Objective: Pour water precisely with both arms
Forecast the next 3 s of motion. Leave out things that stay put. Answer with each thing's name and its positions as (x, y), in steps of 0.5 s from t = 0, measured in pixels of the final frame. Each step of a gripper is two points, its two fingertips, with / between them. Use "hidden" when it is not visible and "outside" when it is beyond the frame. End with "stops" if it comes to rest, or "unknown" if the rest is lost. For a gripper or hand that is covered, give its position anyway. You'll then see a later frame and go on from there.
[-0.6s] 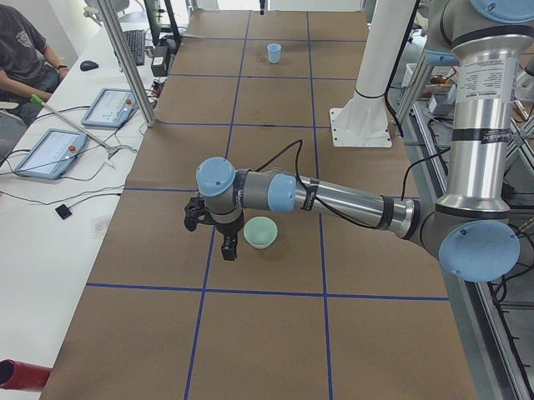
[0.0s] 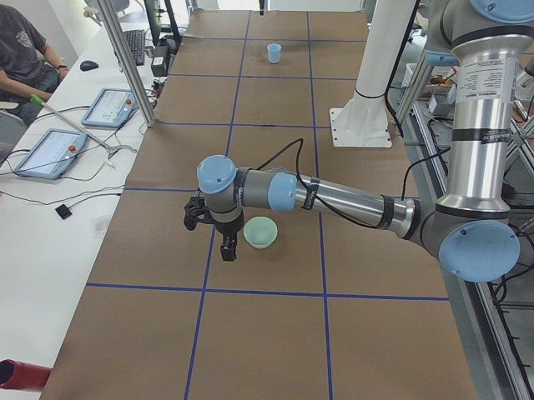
robot's left gripper: (233, 257)/(238, 230) (232, 256)/(238, 228) (233, 254)/(238, 226) (234, 253)/(239, 226) (235, 253)/(240, 225) (235, 250)/(240, 223) (235, 247)/(241, 219)

